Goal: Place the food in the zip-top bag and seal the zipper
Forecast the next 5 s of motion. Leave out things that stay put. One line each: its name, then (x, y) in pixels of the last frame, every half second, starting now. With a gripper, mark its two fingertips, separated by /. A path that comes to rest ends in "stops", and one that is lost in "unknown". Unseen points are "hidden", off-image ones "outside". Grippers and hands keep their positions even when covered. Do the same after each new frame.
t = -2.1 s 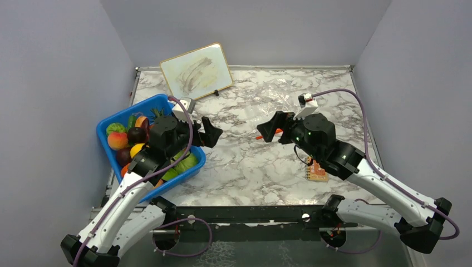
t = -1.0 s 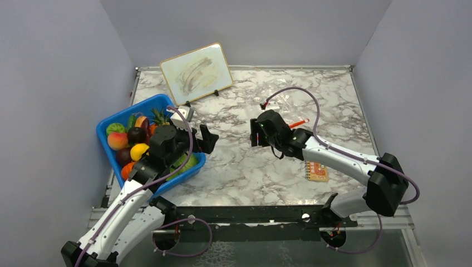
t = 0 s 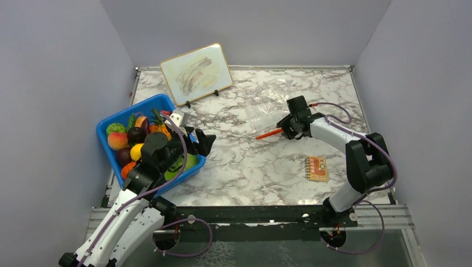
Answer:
robot's left gripper: (195, 128)/(215, 135) (195, 127)/(216, 136) (196, 128)/(216, 136) (196, 128)/(216, 137) (197, 128)/(216, 137) (204, 123)/(222, 132) (221, 117)/(236, 125) (255, 113)/(270, 125) (265, 118)/(278, 129) (264, 117)/(276, 128) (264, 113)/(278, 127)
robot's right gripper: (278, 127)/(283, 132) (281, 126)/(285, 132) (283, 128)/(286, 134) (284, 127)/(285, 130) (287, 128)/(287, 128) (290, 114)/(290, 115) (278, 115)/(279, 115) stops

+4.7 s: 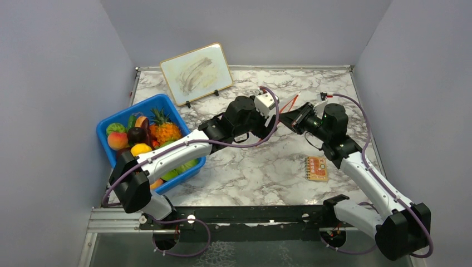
clear zip-top bag with orange zipper: (273, 117) (273, 117) (273, 117) (273, 119) (272, 118) (272, 118) (267, 114) (262, 110) (259, 119) (249, 124) (240, 122)
robot's left gripper: (264, 116)/(277, 128) (265, 113)/(276, 124) (265, 115)/(276, 127) (267, 120)/(267, 120) (262, 121)/(262, 121) (262, 121)/(262, 121) (249, 111)/(250, 111) (237, 112)/(250, 117) (240, 111)/(257, 123) (237, 112)/(247, 118) (236, 113)/(237, 113)
robot's right gripper: (277, 115)/(277, 115) (277, 116)/(277, 116) (277, 116)/(277, 116) (276, 116)/(279, 120) (278, 118)/(282, 125) (273, 120)/(276, 125) (279, 119)/(280, 119) (280, 98)/(281, 98) (256, 115)/(256, 115) (252, 118)/(252, 118) (243, 121)/(249, 120)

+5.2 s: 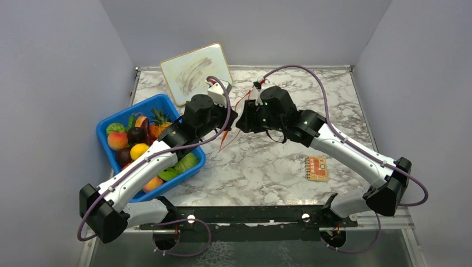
clear zip-top bag with orange zipper: (237, 122) (242, 119) (247, 118) (246, 117) (241, 118) (241, 119) (243, 116) (245, 119) (254, 119) (259, 120) (250, 128)
robot's left gripper: (237, 113)/(237, 114) (231, 113)/(231, 113) (219, 119)/(219, 119) (229, 123)/(243, 128) (231, 119)/(246, 126) (227, 120)/(228, 120) (221, 121)/(221, 121) (217, 122)/(226, 123) (213, 117)/(228, 121) (187, 121)/(208, 119) (170, 139)/(192, 132)
robot's right gripper: (237, 123)/(245, 122) (248, 123)/(248, 123) (263, 113)/(263, 113) (252, 121)/(252, 121) (247, 122)/(248, 122) (251, 121)/(252, 121) (264, 115)/(264, 115) (257, 122)/(258, 122) (260, 124)/(261, 124) (265, 123)/(265, 123) (258, 131)/(258, 131)

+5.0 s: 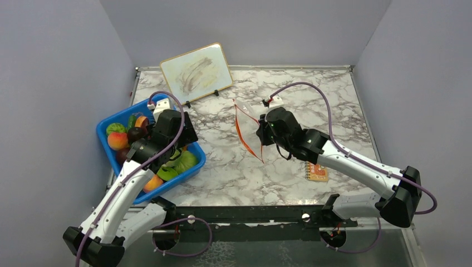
clear zip-top bag with orange zipper: (250, 128) (251, 130) (251, 130) (250, 131) (249, 131) (235, 137) (231, 137) (227, 138) (225, 138) stops
round green cabbage: hidden hidden hidden hidden hidden (178, 135) (201, 135) (212, 134) (215, 132) (216, 132) (212, 136)
robot's left gripper: (170, 139)/(192, 132) (161, 152)/(183, 140) (160, 158)/(180, 146) (161, 157)/(177, 148) (158, 151)/(173, 142) (167, 138)/(181, 132) (195, 135)/(207, 134) (202, 133)/(211, 133) (207, 134)/(212, 133) (208, 131)/(213, 131) (202, 135)/(211, 135)
robot's right gripper: (258, 131)/(258, 131) (258, 132)/(258, 132) (258, 134)/(258, 134) (257, 134)/(258, 134) (256, 135)/(256, 135) (238, 143)/(238, 143) (231, 143)/(232, 143) (227, 141)/(228, 140) stops

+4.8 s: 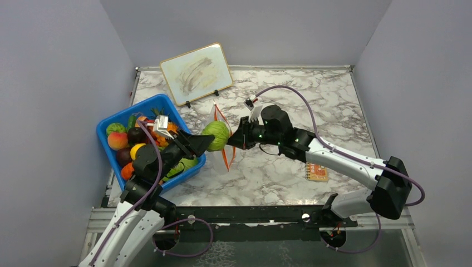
clear zip-top bag with orange zipper: (223, 138) (223, 134) (222, 135) (221, 135) (222, 136) (232, 148) (235, 153) (242, 158) (239, 155) (234, 147) (230, 137)
round green cabbage: (215, 136) (208, 137) (207, 130) (213, 124) (217, 124) (217, 135) (218, 137) (224, 146) (223, 145) (222, 139) (225, 131)
robot's left gripper: (206, 136)/(213, 135) (198, 137)/(209, 136) (198, 135)/(209, 133) (202, 122)/(209, 121) (209, 124)/(216, 123) (207, 135)/(217, 132) (210, 136)/(220, 134) (216, 143)/(225, 143) (221, 141)/(227, 145) (206, 131)/(216, 133) (216, 129)/(223, 129)
robot's right gripper: (226, 142)/(226, 142) (224, 137)/(225, 137) (222, 139)/(222, 139) (223, 138)/(224, 138) (224, 137)/(224, 137) (223, 136)/(223, 136) (219, 139)/(219, 139) (217, 138)/(217, 138) (216, 135)/(216, 135) (229, 138)/(229, 138) (231, 141)/(231, 140)

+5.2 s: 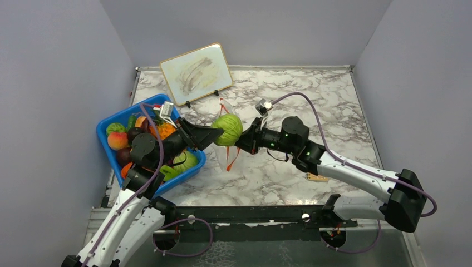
clear zip-top bag with orange zipper: (228, 136) (230, 142) (235, 158) (245, 164) (246, 169) (246, 167) (243, 162) (232, 137) (236, 139) (253, 144) (246, 142)
round green cabbage: (227, 130) (226, 132) (227, 142) (228, 148) (224, 150) (227, 150) (222, 147) (204, 133) (209, 130) (213, 132) (212, 136)
robot's left gripper: (218, 127)/(223, 128) (218, 130)/(225, 131) (220, 136)/(228, 137) (223, 142)/(230, 146) (219, 143)/(225, 154) (222, 145)/(226, 158) (219, 136)/(224, 150) (193, 125)/(204, 131) (200, 125)/(210, 129) (205, 128)/(215, 130) (205, 132)/(215, 134)
robot's right gripper: (230, 140)/(230, 140) (232, 145)/(232, 144) (224, 138)/(224, 137) (219, 141)/(219, 141) (212, 138)/(213, 138) (217, 137)/(217, 136) (216, 131)/(216, 131) (228, 137)/(228, 137) (233, 143)/(233, 143) (255, 147)/(255, 147) (244, 144)/(244, 144)

